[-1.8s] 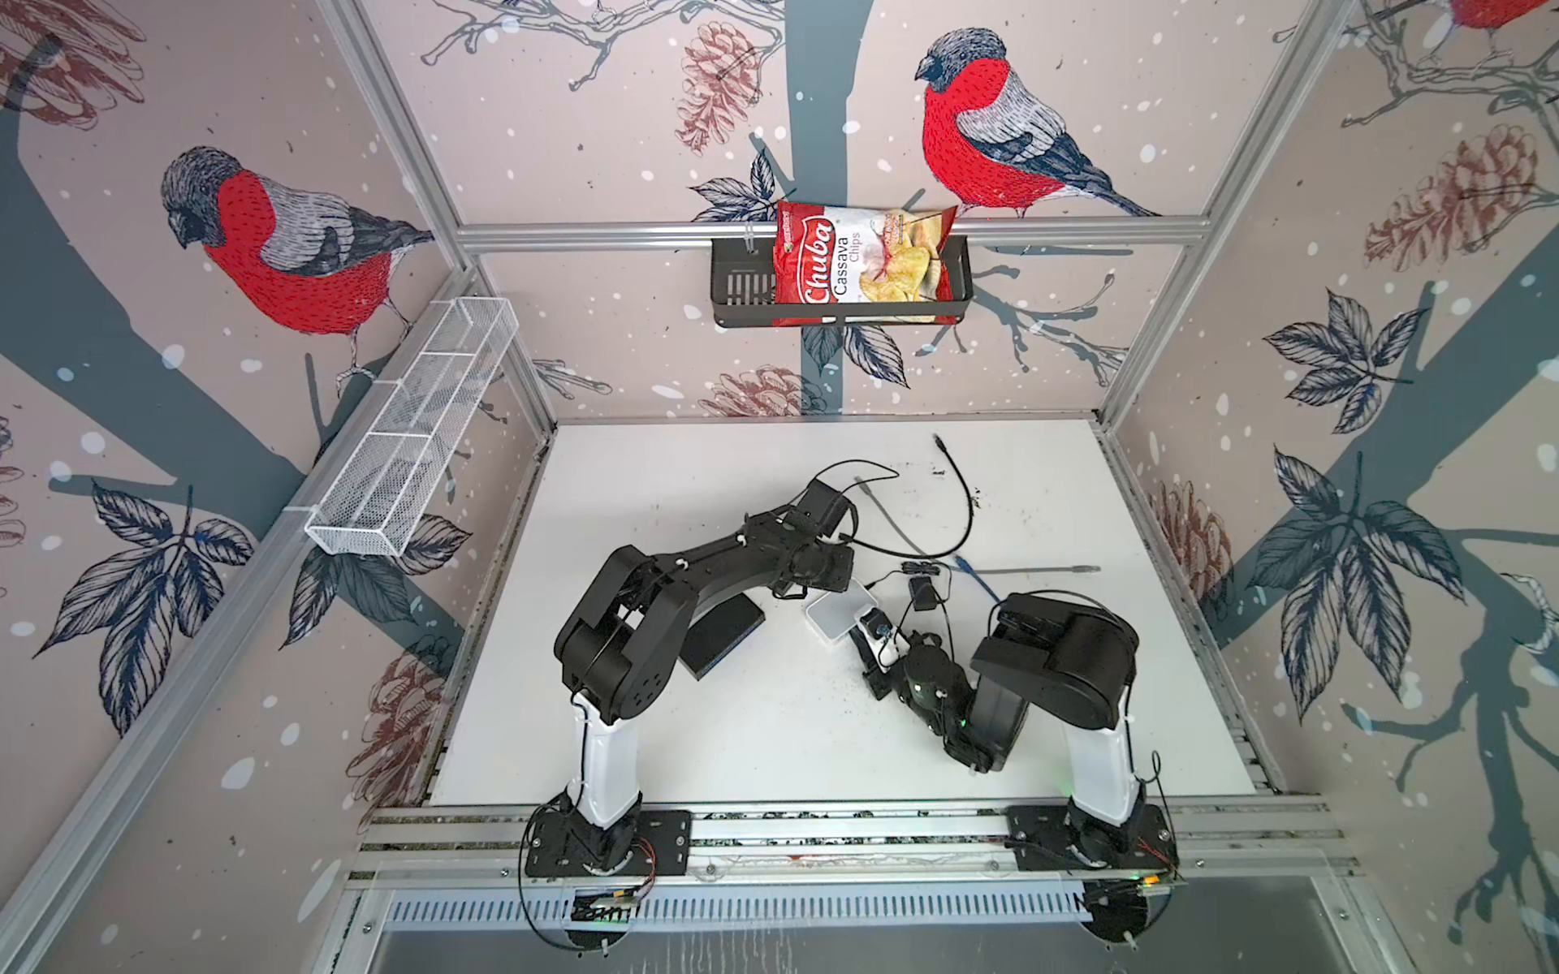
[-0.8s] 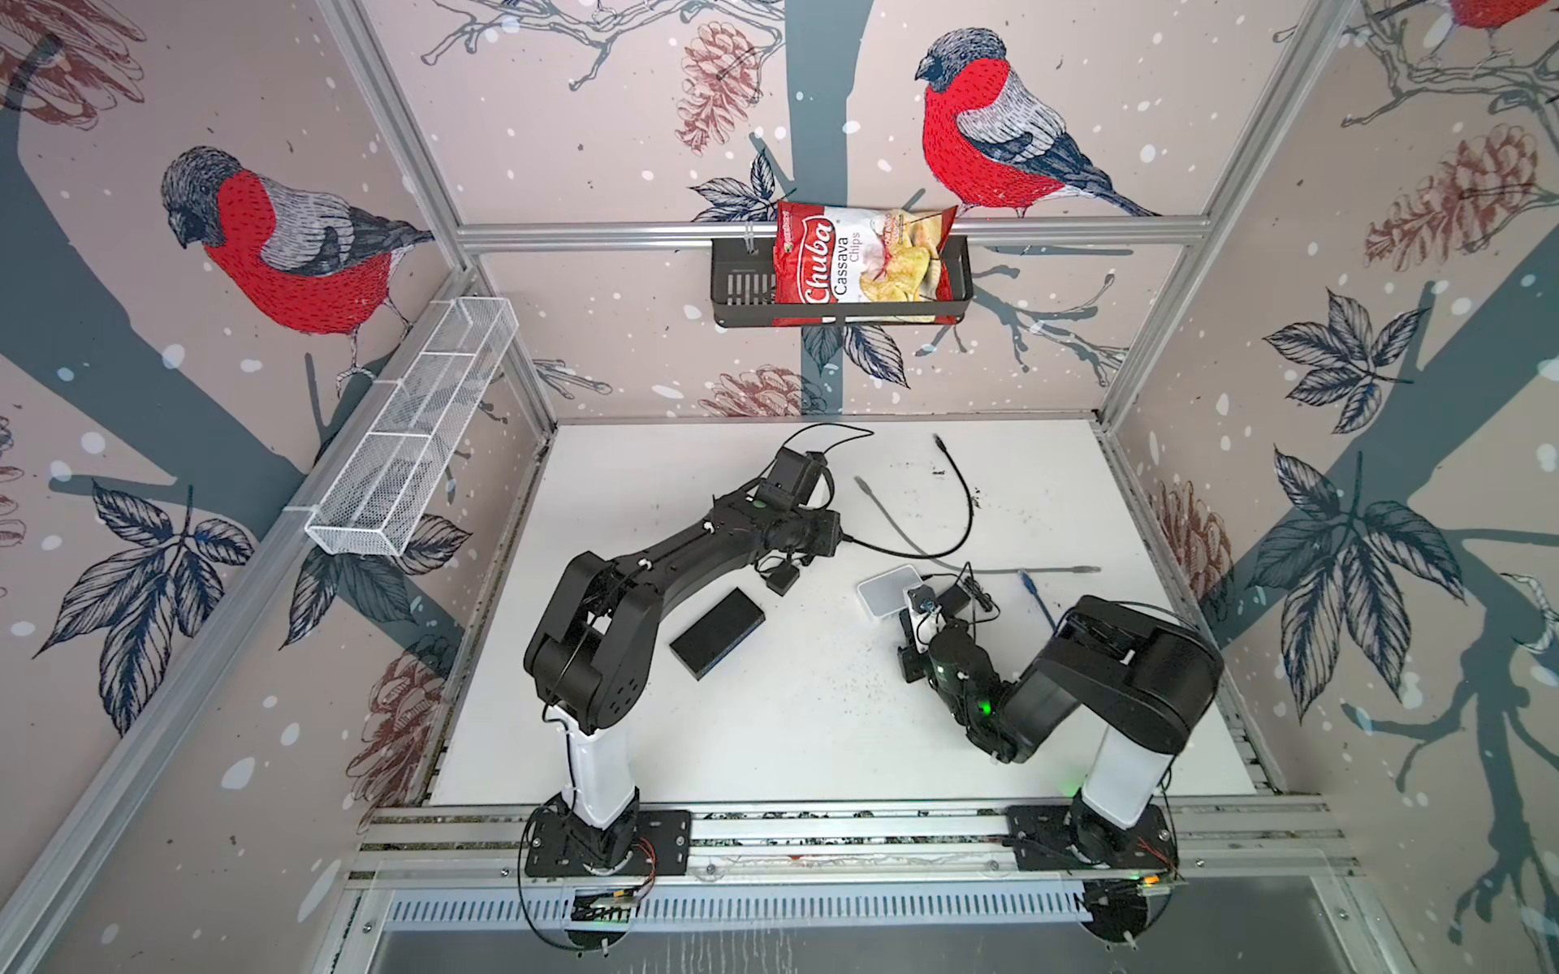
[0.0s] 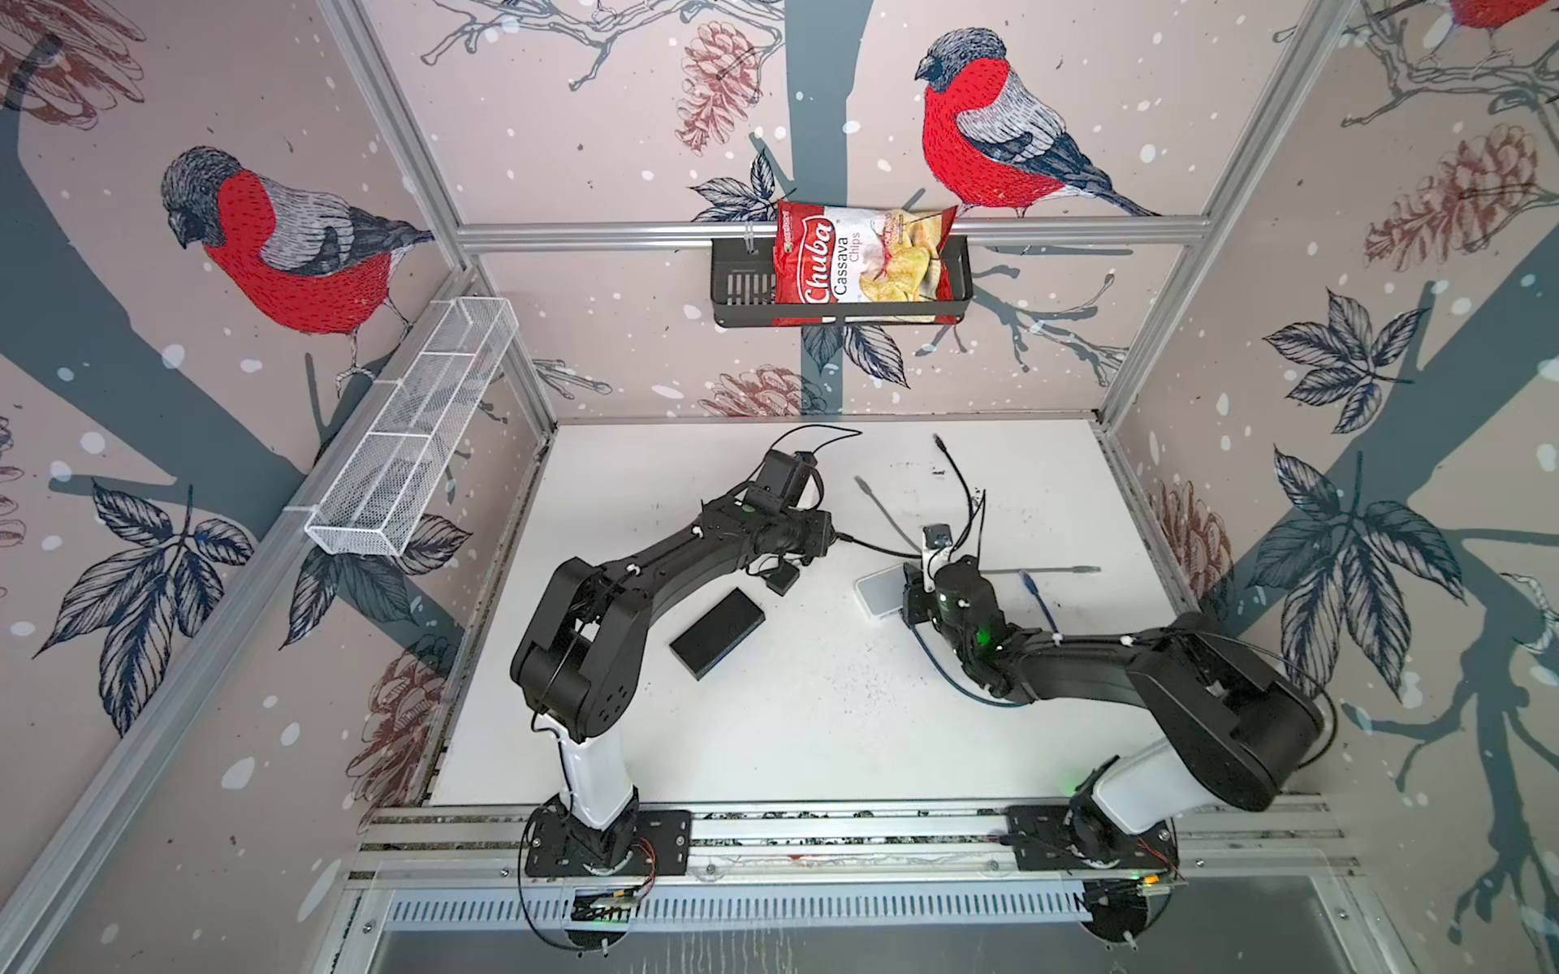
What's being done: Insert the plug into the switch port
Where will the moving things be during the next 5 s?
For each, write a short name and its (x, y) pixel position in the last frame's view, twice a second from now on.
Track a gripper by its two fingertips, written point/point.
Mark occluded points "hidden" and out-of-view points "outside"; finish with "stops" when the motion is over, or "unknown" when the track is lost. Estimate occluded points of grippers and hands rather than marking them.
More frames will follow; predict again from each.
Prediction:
robot's left gripper: (807, 530)/(832, 533) (804, 535)/(830, 538) (807, 543)/(832, 545) (814, 542)/(840, 545) (857, 572)/(882, 577) (873, 590)/(896, 595) (893, 585)/(915, 590) (872, 541)/(896, 545) (814, 538)/(844, 540) (776, 542)/(807, 541) (770, 545)/(802, 544)
robot's right gripper: (906, 566)/(921, 562) (888, 567)/(910, 562) (887, 565)/(911, 560) (899, 568)/(924, 564) (923, 587)/(948, 586) (940, 565)/(964, 567) (931, 553)/(955, 556) (919, 552)/(941, 553) (894, 557)/(915, 556) (846, 534)/(865, 530) (819, 527)/(837, 521)

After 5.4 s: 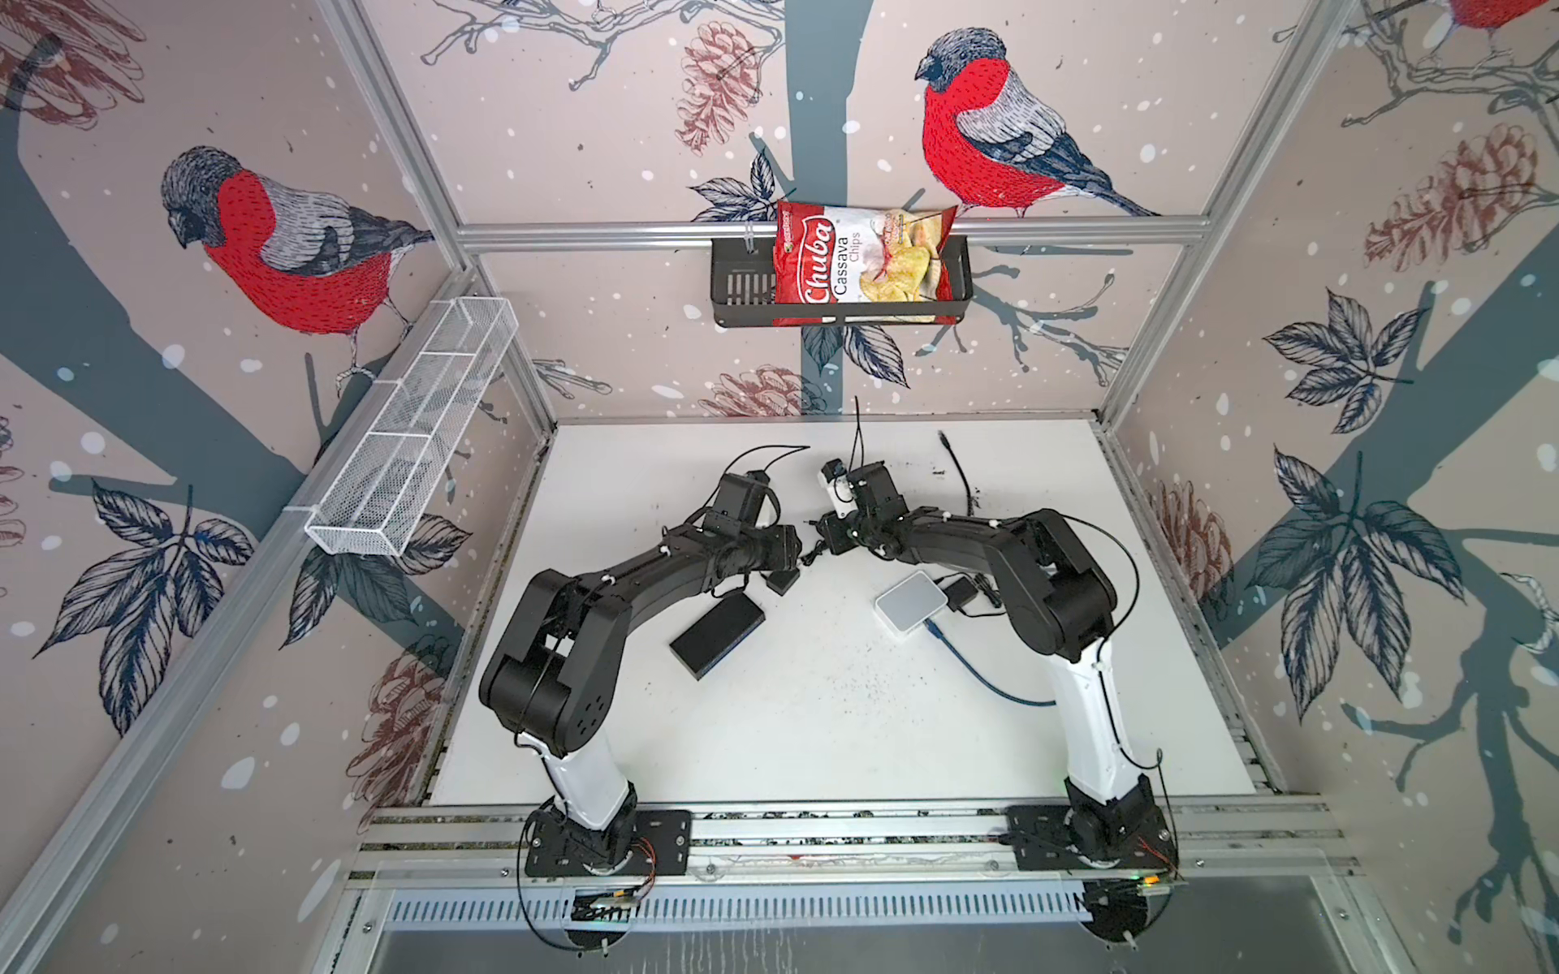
robot's left gripper: (768, 547)/(799, 546) (765, 546)/(796, 545) (766, 543)/(797, 540) (784, 545)/(813, 541) (809, 563)/(828, 560) (823, 557)/(828, 556) (827, 558)/(829, 557) (830, 558)/(833, 558) (831, 558)/(834, 558) (802, 548)/(843, 544) (745, 533)/(800, 547)
robot's right gripper: (816, 528)/(827, 524) (822, 533)/(825, 532) (823, 527)/(825, 525) (832, 563)/(833, 562) (836, 572)/(836, 572) (836, 572)/(837, 572) (834, 578)/(840, 573) (829, 579)/(837, 572) (829, 574)/(833, 571) (838, 579)/(840, 577) (862, 581)/(864, 579)

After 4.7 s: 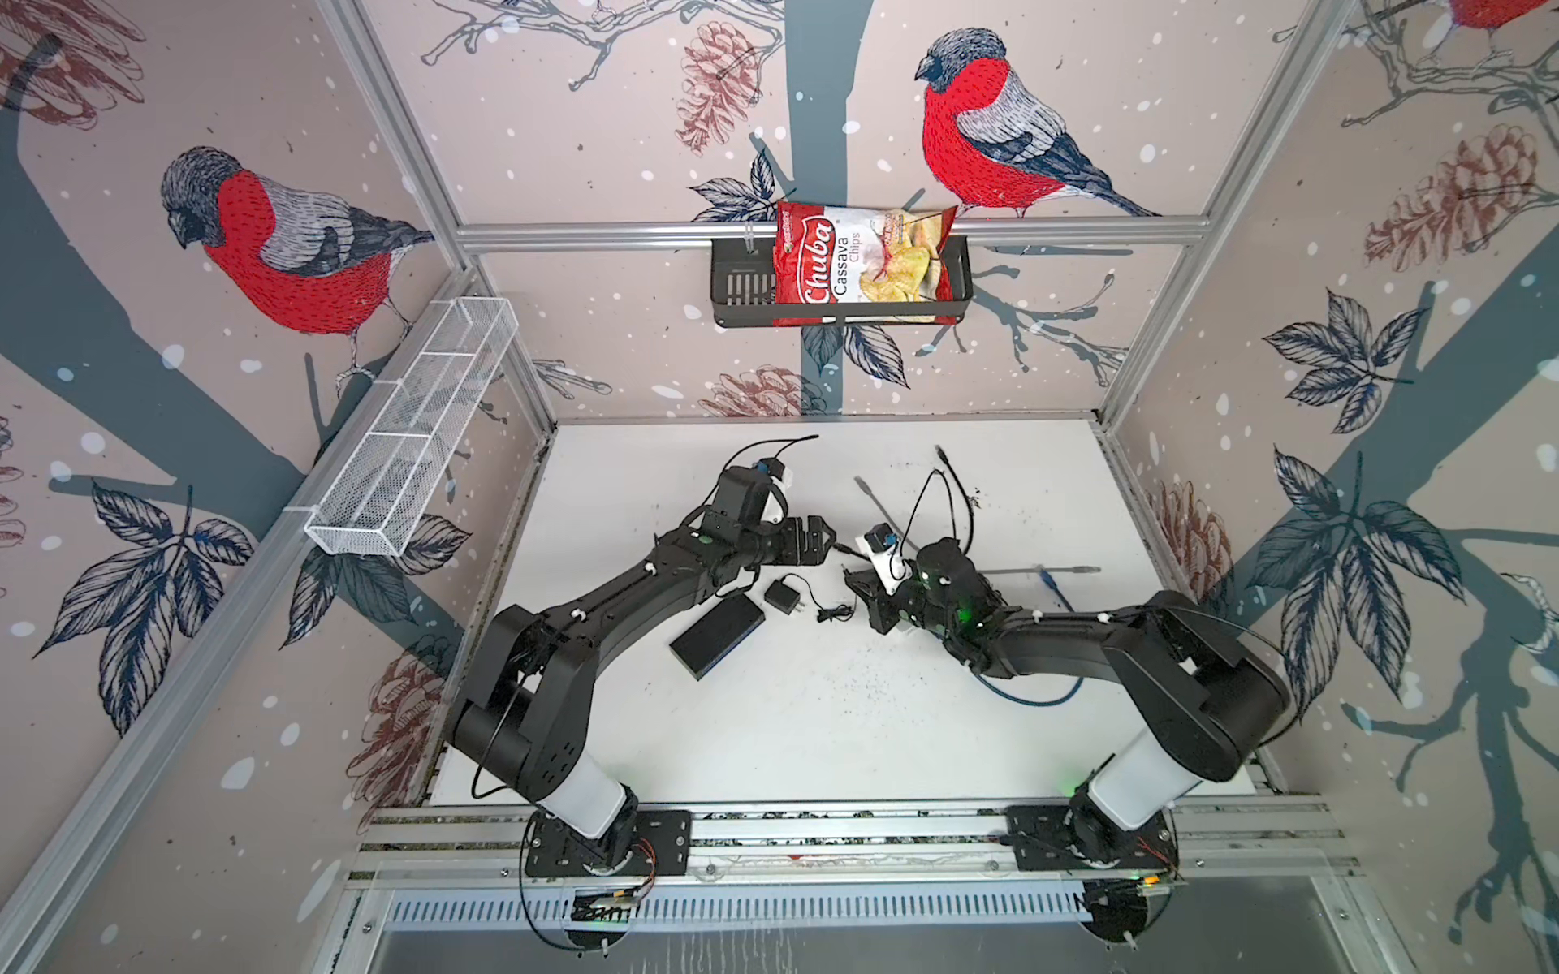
black network switch: (719, 631) (719, 631) (719, 631) (719, 631) (720, 628) (725, 620) (747, 609) (765, 602) (772, 601) stops
robot's left gripper: (783, 535)/(833, 535) (725, 534)/(778, 557) (709, 562)/(754, 597) (705, 601)/(746, 638) (705, 617)/(736, 643) (711, 605)/(740, 630) (741, 580)/(762, 616) (761, 572)/(772, 615) (776, 578)/(776, 621) stops
robot's right gripper: (847, 580)/(849, 578) (865, 586)/(867, 584) (865, 591)/(867, 590) (865, 592)/(867, 591) (865, 590)/(867, 589) (866, 592)/(868, 590) (863, 599)/(865, 597) (850, 605)/(851, 603) (842, 621)/(842, 619) (832, 629)/(833, 627) (830, 637)/(831, 634)

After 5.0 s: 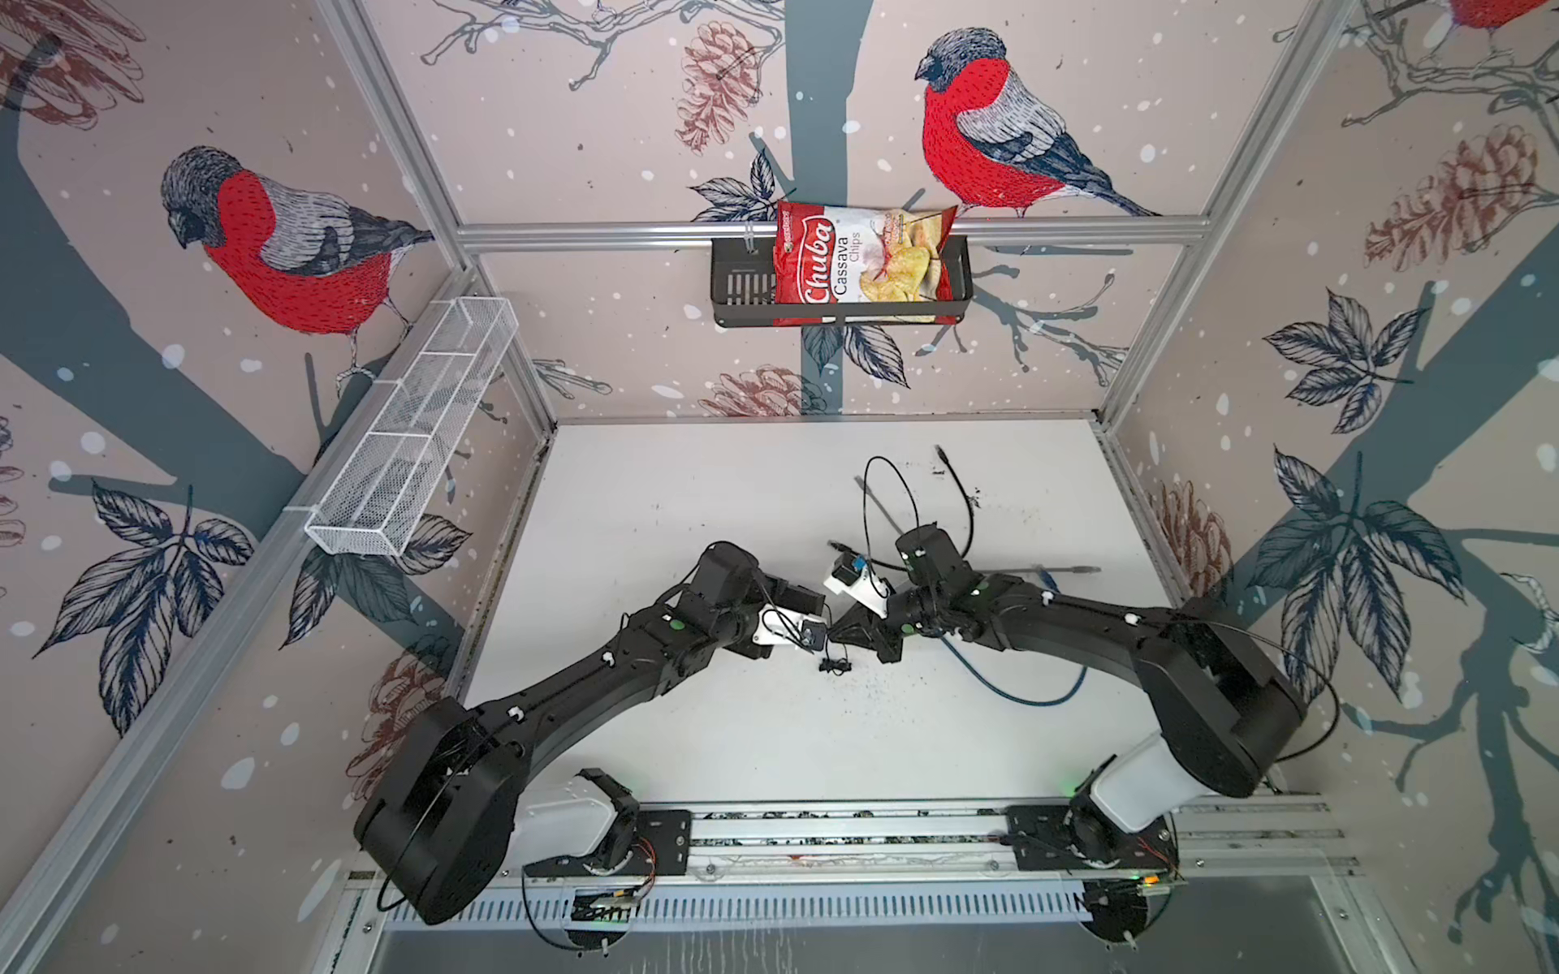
black network switch: (779, 601) (779, 601) (781, 601) (782, 601) (782, 601) (783, 603) (787, 605) (788, 605) (776, 599) (763, 585) (747, 566)
robot's left gripper: (784, 583)/(777, 625) (785, 584)/(777, 626) (785, 586)/(775, 627) (787, 583)/(776, 624) (787, 581)/(777, 622) (792, 581)/(783, 620) (800, 586)/(789, 626) (796, 585)/(787, 625) (788, 584)/(786, 626) (756, 550)/(771, 587) (738, 541)/(766, 565)
robot's right gripper: (830, 637)/(831, 634) (828, 637)/(829, 635) (828, 637)/(829, 635) (829, 630)/(829, 629) (825, 626)/(826, 624) (831, 621)/(832, 619) (831, 627)/(832, 625) (832, 622)/(832, 620) (823, 577)/(826, 566) (868, 540)/(879, 530) (870, 548)/(881, 539)

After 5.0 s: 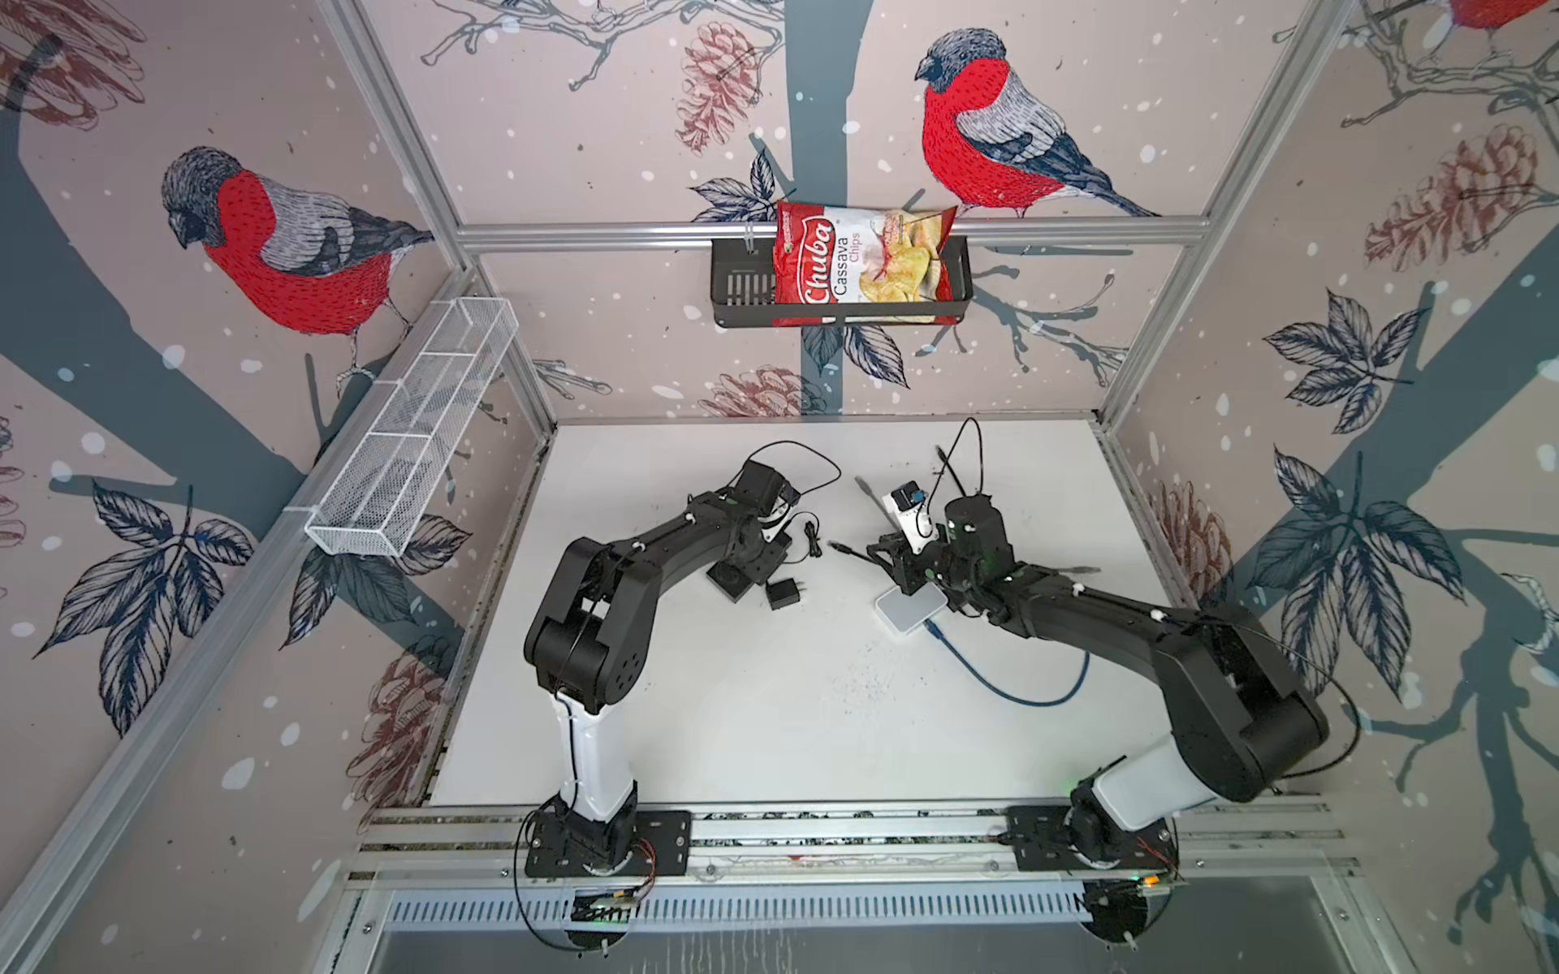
black network switch: (745, 565) (743, 570) (738, 570) (736, 572) (742, 585) (755, 592) (759, 596) (755, 608) (745, 633) (747, 617) (748, 611)
black power adapter with thin cord: (782, 592) (782, 592) (782, 592) (777, 577) hidden hidden hidden (780, 556) stops
robot's left gripper: (738, 542)/(766, 565) (734, 549)/(765, 568) (726, 551)/(759, 568) (722, 550)/(756, 566) (727, 567)/(761, 582) (744, 583)/(777, 598) (759, 573)/(790, 591) (742, 583)/(774, 601) (735, 617)/(766, 635) (736, 600)/(767, 618) (736, 597)/(767, 616)
robot's right gripper: (869, 549)/(880, 541) (832, 582)/(841, 572) (778, 610)/(785, 602) (769, 603)/(776, 596) (771, 562)/(781, 557) (802, 563)/(811, 557) (836, 576)/(845, 567) (840, 577)/(847, 567) (849, 565)/(858, 556) stops

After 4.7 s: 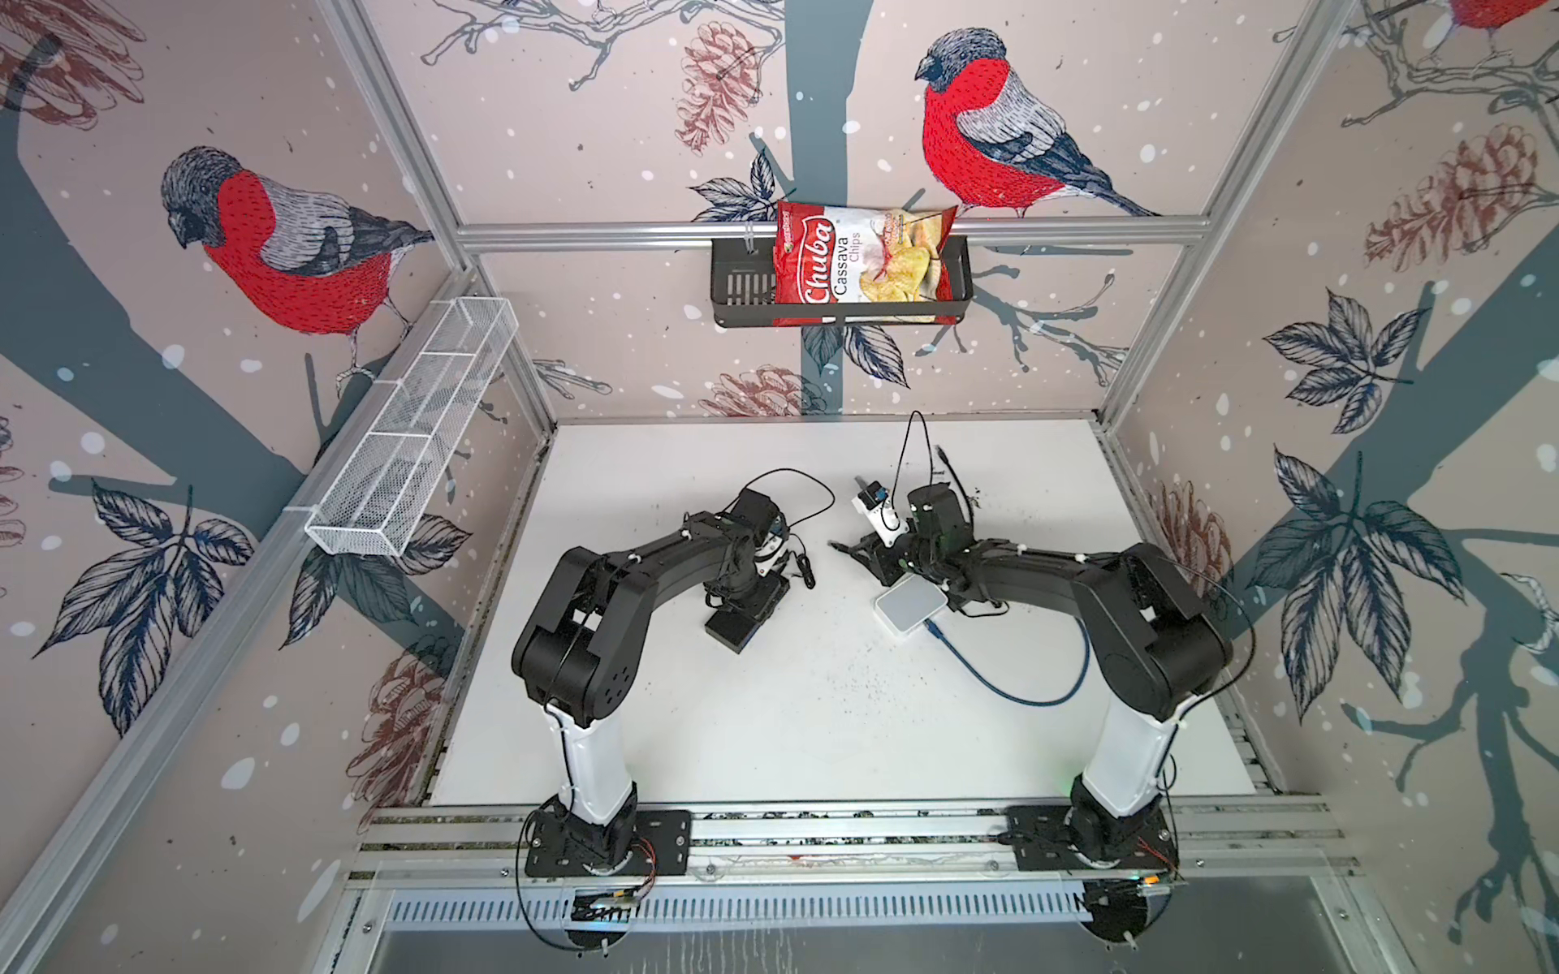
white network switch: (909, 604) (909, 604) (909, 604) (909, 604) (909, 604) (909, 604) (909, 604) (909, 604) (909, 604) (915, 628) (911, 636)
black ethernet cable: (928, 524) (928, 524) (928, 524) (927, 523) (926, 521) (926, 521) (926, 521) (926, 521) (926, 521) (929, 537) (920, 558)
robot's left gripper: (735, 599)/(767, 618) (735, 595)/(769, 616) (731, 585)/(776, 612) (729, 538)/(781, 562) (733, 529)/(788, 542) (731, 533)/(786, 544) (729, 535)/(784, 545) (725, 540)/(780, 548) (724, 542)/(779, 550) (714, 546)/(771, 550) (705, 555)/(762, 554)
robot's right gripper: (850, 553)/(861, 544) (856, 554)/(867, 546) (853, 545)/(863, 536) (845, 558)/(853, 549) (840, 551)/(849, 543) (834, 548)/(842, 541) (830, 546)/(836, 540) (829, 549)/(836, 541) (834, 549)/(837, 546) (849, 571)/(852, 567) (833, 592)/(835, 587)

